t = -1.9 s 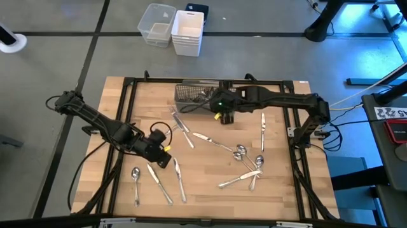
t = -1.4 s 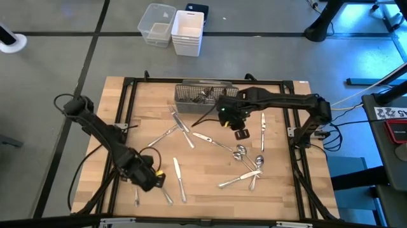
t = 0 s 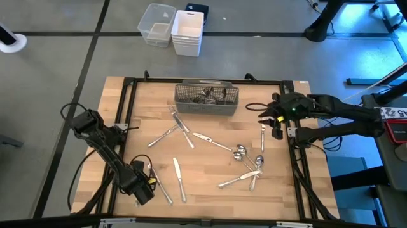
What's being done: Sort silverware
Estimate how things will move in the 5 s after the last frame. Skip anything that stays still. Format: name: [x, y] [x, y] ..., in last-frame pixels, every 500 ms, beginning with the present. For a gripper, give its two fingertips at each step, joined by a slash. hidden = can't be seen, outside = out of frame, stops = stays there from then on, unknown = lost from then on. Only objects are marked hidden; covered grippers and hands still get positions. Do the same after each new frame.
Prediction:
silver spoon: [136, 185] [136, 185] [136, 185] hidden [162, 167] [182, 136] [205, 103] [215, 94] [218, 98] [221, 101] [223, 103]
silver table knife: [160, 184] [160, 184] [160, 184] [163, 182] [168, 181] stops
robot's left gripper: [134, 182]/[139, 183] [134, 182]/[139, 182] [135, 180]/[139, 180] [142, 180]/[143, 180] [163, 171]/[163, 171] [183, 130]/[184, 130] [210, 89]/[210, 89] [219, 84]/[219, 85] [220, 92]/[222, 95] [220, 91]/[224, 97] [220, 114]/[222, 120]
robot's right gripper: [258, 122]/[259, 117] [260, 121]/[261, 116] [260, 121]/[261, 116] [260, 121]/[261, 116] [260, 120]/[261, 115] [260, 115]/[260, 110] [259, 115]/[260, 110] [259, 115]/[260, 110] [257, 116]/[258, 112] [253, 122]/[254, 117] [253, 137]/[252, 132]

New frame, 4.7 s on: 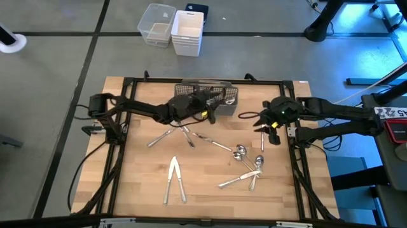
silver table knife: [240, 179] [240, 179] [240, 179] [240, 179] [240, 179] [240, 179] [240, 179] [239, 180] [238, 181] [232, 179] [230, 179]
robot's left gripper: [221, 94]/[224, 100] [218, 129]/[219, 136] [211, 149]/[212, 155] [209, 155]/[210, 161] [209, 156]/[210, 162] [209, 156]/[209, 162] [208, 156]/[209, 162] [208, 157]/[209, 163] [209, 160]/[211, 166] [216, 165]/[216, 171] [216, 169]/[216, 175]
robot's right gripper: [254, 131]/[254, 127] [253, 143]/[252, 139] [250, 165]/[249, 160] [246, 175]/[245, 171] [246, 177]/[244, 172] [244, 177]/[242, 173] [244, 178]/[243, 174] [245, 181]/[244, 177] [242, 181]/[242, 181] [231, 172]/[231, 172] [226, 165]/[226, 165]

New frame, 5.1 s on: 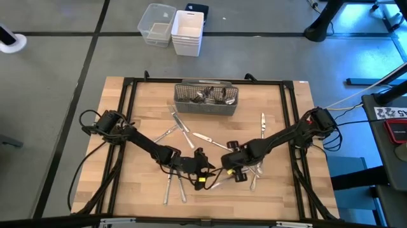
silver spoon: [256, 172] [256, 172] [256, 172] [257, 172] [258, 172] [258, 171] [256, 165] [238, 110] [233, 92] [227, 87] [224, 90]
robot's left gripper: [215, 169]/[216, 175] [216, 168]/[216, 175] [216, 168]/[216, 174] [216, 168]/[216, 174] [216, 168]/[216, 174] [216, 168]/[216, 174] [214, 165]/[214, 172] [194, 148]/[196, 154] [190, 144]/[192, 150] [187, 142]/[189, 148] [187, 142]/[189, 148]
robot's right gripper: [229, 164]/[229, 164] [254, 172]/[254, 172] [259, 178]/[255, 173] [261, 174]/[257, 169] [259, 172]/[255, 168] [257, 172]/[256, 171] [253, 159]/[253, 159] [238, 107]/[238, 107] [233, 79]/[233, 79] [229, 83]/[229, 83] [224, 86]/[224, 86]

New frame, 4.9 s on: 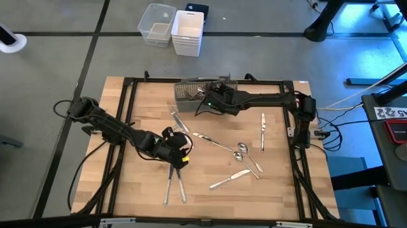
robot's left gripper: [187, 142]/[189, 148] [187, 142]/[189, 147] [185, 135]/[189, 138] [184, 131]/[188, 135] [182, 131]/[187, 135] [177, 126]/[182, 128] [177, 120]/[182, 121] [180, 118]/[185, 117] [182, 121]/[187, 121] [180, 126]/[185, 125] [180, 128]/[185, 128]
robot's right gripper: [225, 86]/[225, 86] [225, 87]/[222, 85] [224, 85]/[221, 83] [228, 81]/[224, 79] [223, 87]/[220, 84] [231, 98]/[231, 94] [248, 108]/[249, 103] [247, 113]/[248, 109] stops

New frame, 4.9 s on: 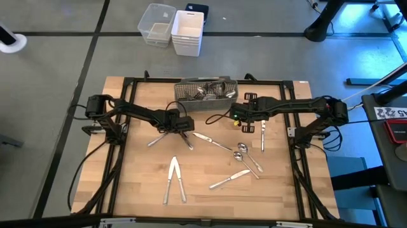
robot's left gripper: [179, 128]/[185, 128] [178, 127]/[184, 126] [176, 126]/[181, 125] [175, 126]/[181, 125] [173, 120]/[178, 119] [174, 123]/[179, 122] [176, 124]/[181, 123] [178, 129]/[183, 128] [176, 127]/[181, 125] [175, 125]/[178, 124] [175, 126]/[175, 125]
robot's right gripper: [245, 114]/[246, 110] [245, 114]/[245, 110] [244, 114]/[245, 110] [244, 114]/[245, 110] [244, 114]/[245, 110] [244, 114]/[245, 110] [247, 110]/[248, 105] [255, 113]/[257, 109] stops

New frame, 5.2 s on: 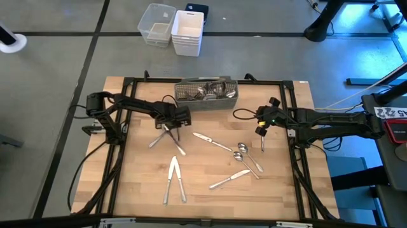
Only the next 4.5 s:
silver fork: [176, 125] [181, 132] [188, 116] [194, 101] [197, 91] [198, 91] [199, 94] stops
robot's left gripper: [178, 126]/[178, 126] [183, 131]/[183, 131] [198, 130]/[198, 130] [195, 87]/[196, 87] [197, 82]/[198, 83] [197, 90]/[200, 91] [203, 95]/[207, 98] [204, 112]/[207, 116] [201, 117]/[203, 121] [200, 117]/[202, 121]
robot's right gripper: [255, 115]/[257, 111] [255, 115]/[257, 111] [255, 115]/[257, 111] [253, 119]/[255, 115] [253, 120]/[255, 116] [252, 124]/[253, 120] [260, 122]/[263, 120] [263, 129]/[266, 128] [257, 132]/[261, 131] [260, 133]/[264, 132]

